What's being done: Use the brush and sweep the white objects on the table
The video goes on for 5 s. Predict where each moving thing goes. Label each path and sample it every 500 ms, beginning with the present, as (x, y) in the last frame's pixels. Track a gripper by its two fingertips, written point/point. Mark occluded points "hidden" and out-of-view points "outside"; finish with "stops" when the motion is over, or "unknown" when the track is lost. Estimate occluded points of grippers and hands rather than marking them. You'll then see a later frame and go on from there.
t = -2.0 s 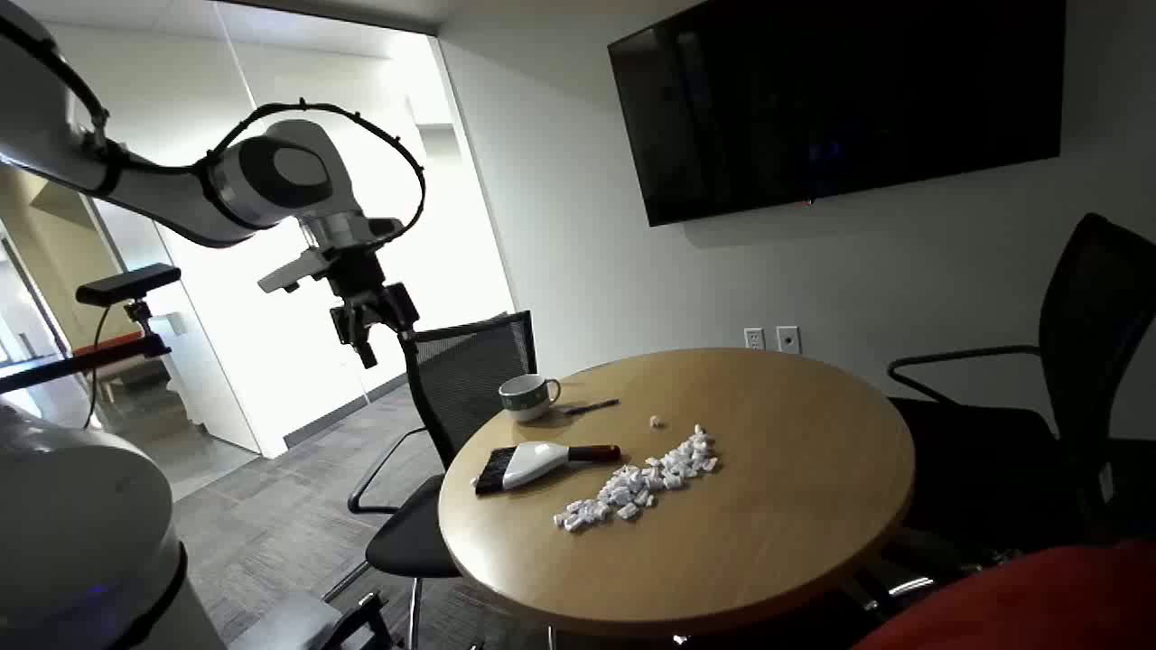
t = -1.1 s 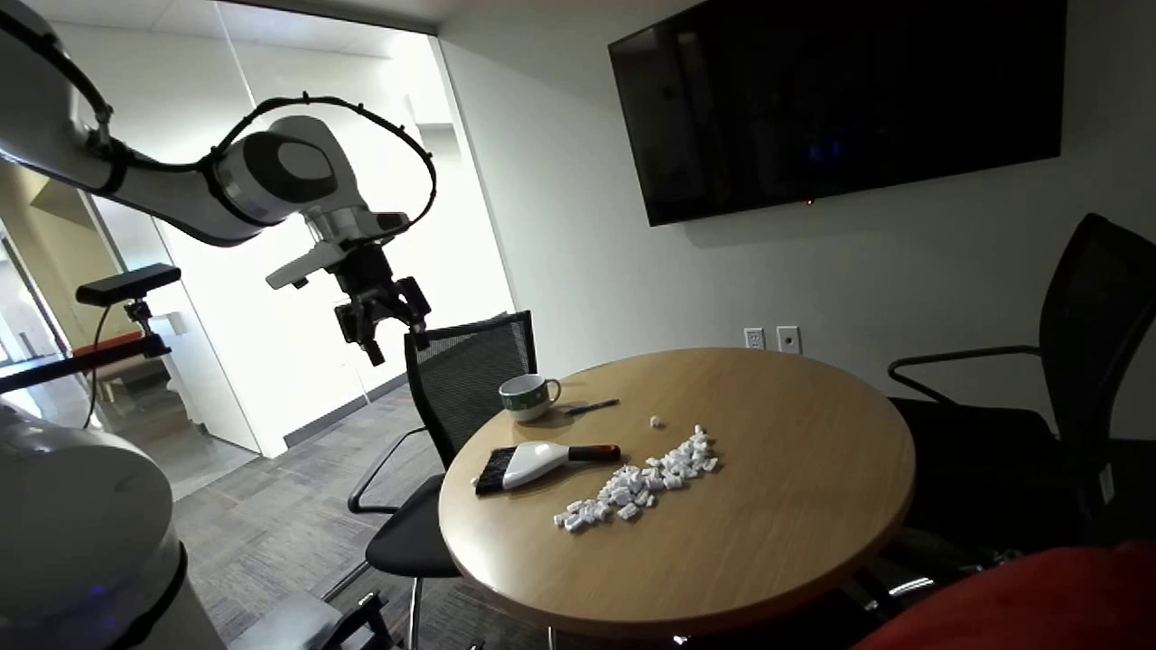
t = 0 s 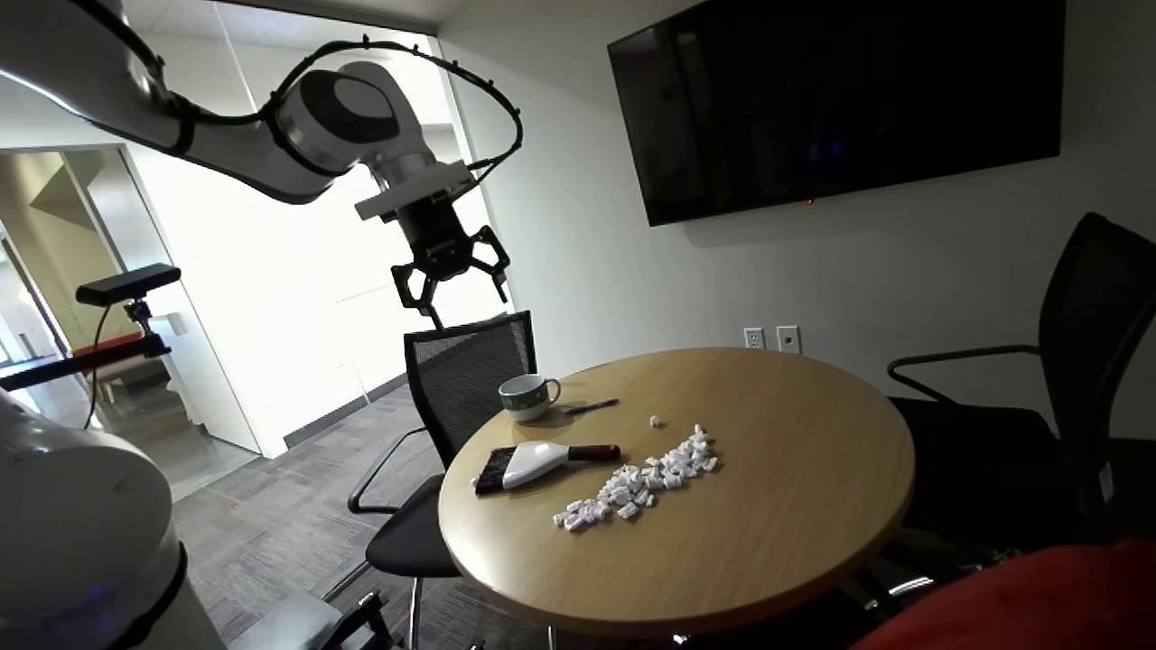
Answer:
gripper: (504, 304)/(446, 330) (558, 281)/(509, 313) (584, 287)/(548, 318) (567, 300)/(533, 325) (569, 330)/(550, 347) (582, 366)/(572, 379) (589, 366)/(580, 380) (597, 382)/(592, 404) (584, 402)/(581, 427) (580, 405)/(577, 429) (572, 414)/(570, 440)

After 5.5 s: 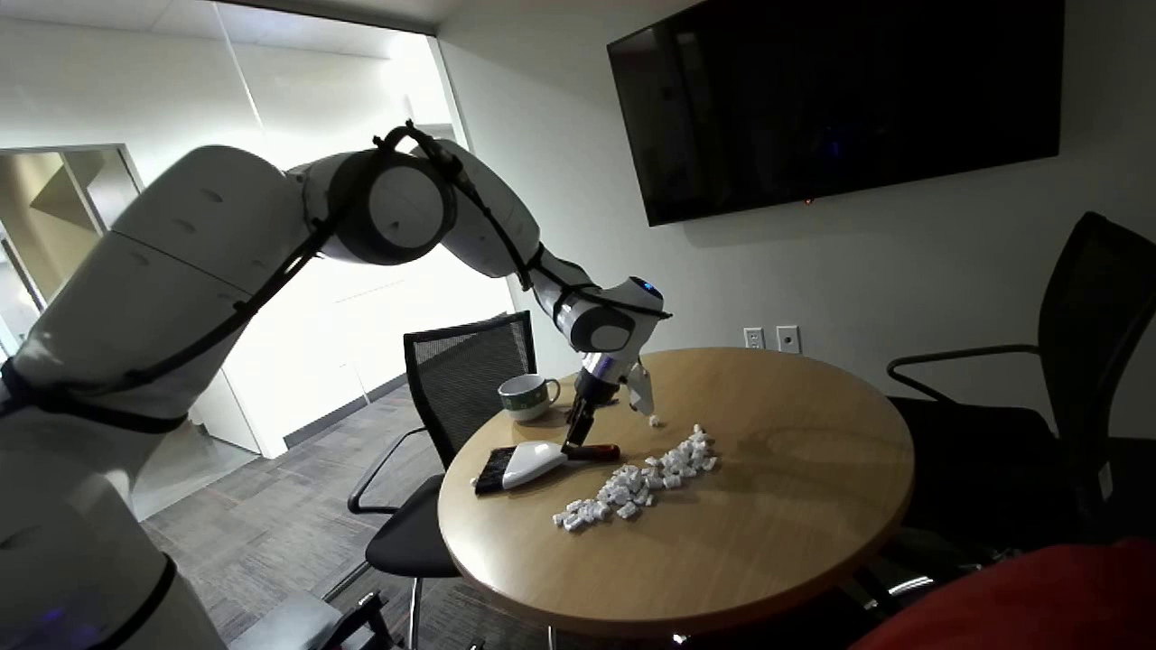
white hand brush with black bristles: (540, 464) (540, 464) (540, 464) (540, 464) (540, 462) (540, 455) (540, 447) (542, 439) (545, 429) (559, 401) (595, 372)
gripper: (572, 425)/(568, 452) (573, 434)/(569, 462) (575, 437)/(571, 465) (573, 439)/(568, 467) (571, 444)/(567, 469) (567, 452)/(565, 463) (569, 447)/(568, 458) (582, 412)/(580, 423) (581, 418)/(578, 429) (594, 398)/(588, 410) (629, 377)/(618, 388)

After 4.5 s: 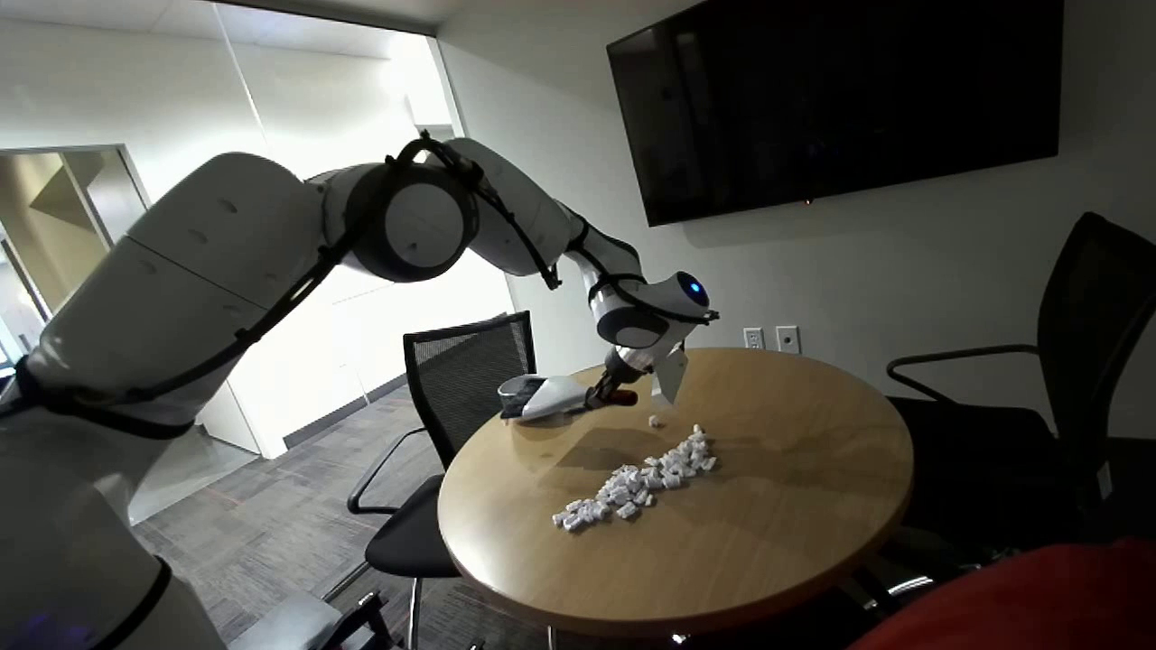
white hand brush with black bristles: (560, 399) (597, 370) (603, 365) (612, 361) (627, 358) (641, 359) (649, 371) (662, 383) (675, 392) (695, 397) (713, 397)
gripper: (596, 396)/(590, 408) (631, 377)/(620, 388) (632, 384)/(620, 394) (646, 360)/(631, 367) (667, 348)/(649, 351) (662, 390)/(644, 389) (661, 398)/(642, 396) (668, 398)/(650, 393) (673, 403)/(656, 397) (688, 407)/(671, 401) (704, 419)/(689, 417)

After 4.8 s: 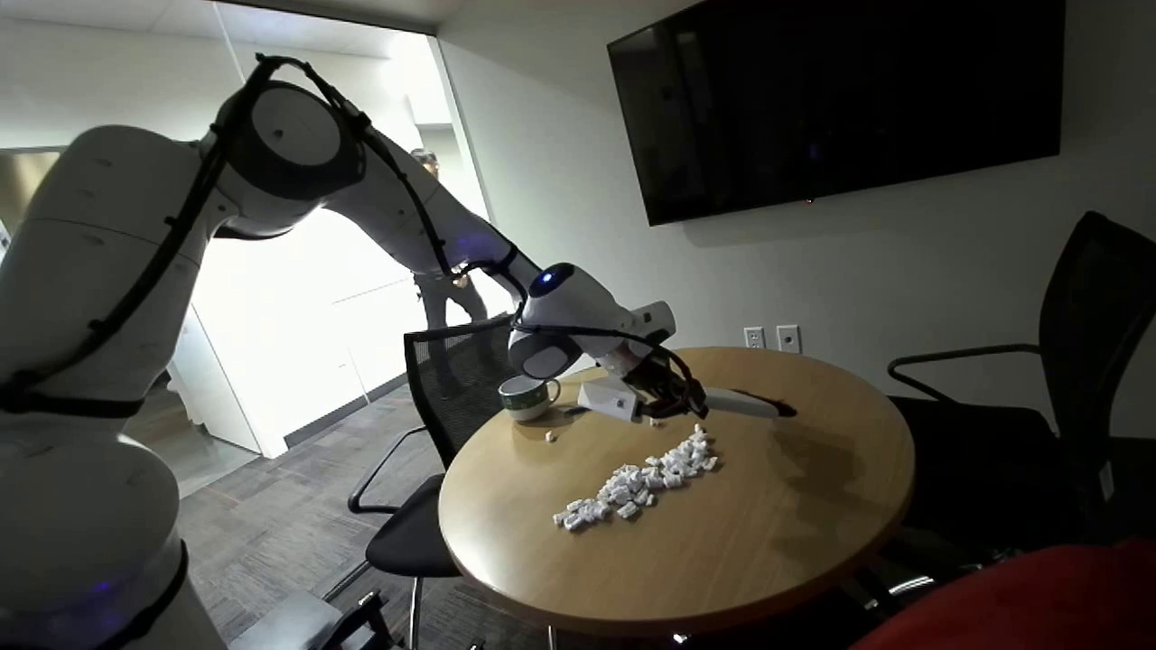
white hand brush with black bristles: (719, 403) (705, 389) (698, 392) (696, 417) (683, 437) (649, 455) (634, 447) (648, 409) (663, 370) (667, 355) (684, 374)
gripper: (705, 414)/(689, 410) (699, 407)/(683, 404) (685, 398)/(669, 394) (683, 425)/(667, 420) (668, 450)/(651, 446) (629, 469)/(613, 465) (603, 470)/(588, 467) (625, 419)/(610, 417) (643, 376)/(628, 376) (648, 346)/(632, 345) (664, 373)/(647, 370)

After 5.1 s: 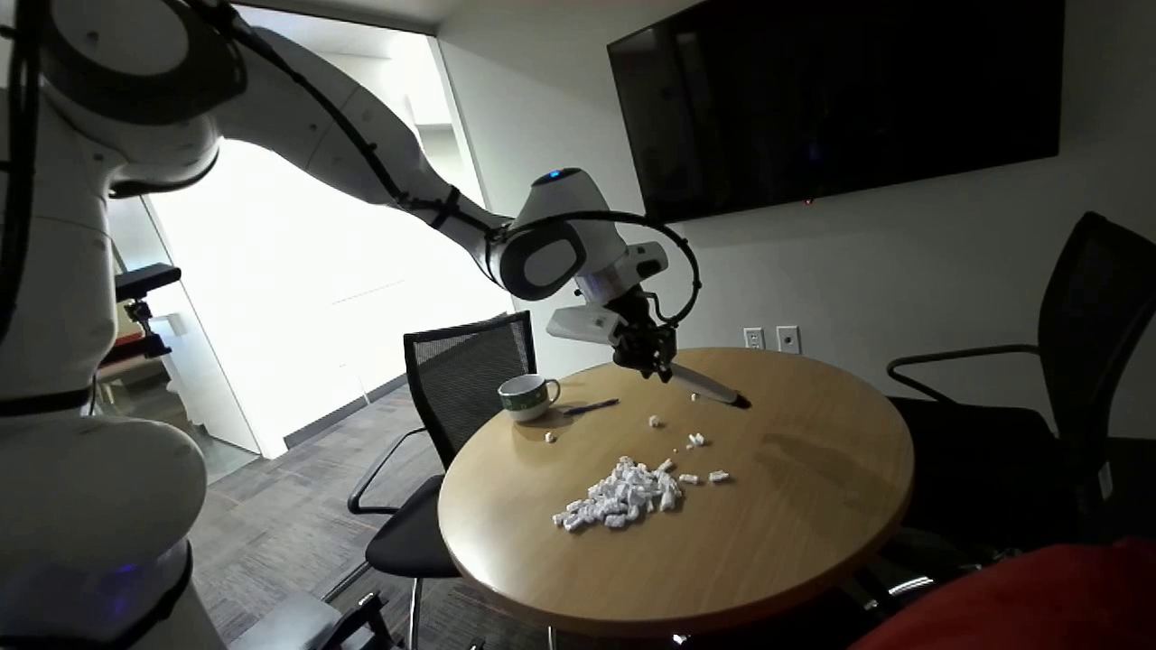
white hand brush with black bristles: (688, 379) (707, 404) (701, 419) (683, 431) (689, 426) (700, 418) (712, 409) (688, 432) (652, 441) (640, 441) (669, 405)
gripper: (669, 377)/(652, 374) (694, 403)/(677, 401) (686, 411)/(668, 410) (666, 428)/(648, 427) (622, 443)/(604, 442) (617, 422)/(600, 421) (673, 407)/(660, 402) (653, 432)/(643, 422) (622, 443)/(612, 432) (614, 446)/(602, 436) (631, 412)/(618, 403)

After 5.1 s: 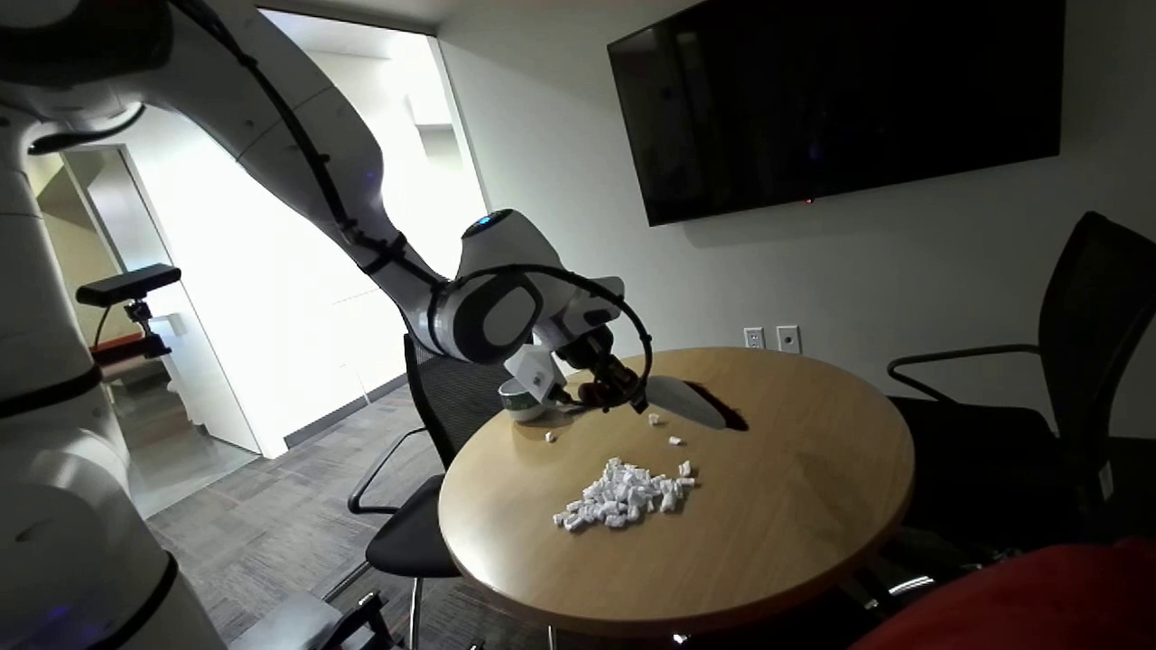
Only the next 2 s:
white hand brush with black bristles: (674, 399) (797, 375) (787, 399) (788, 435) (793, 448)
gripper: (642, 408)/(628, 399) (765, 384)/(749, 377) (745, 401)/(732, 397) (758, 443)/(745, 439) (760, 457)/(740, 451)

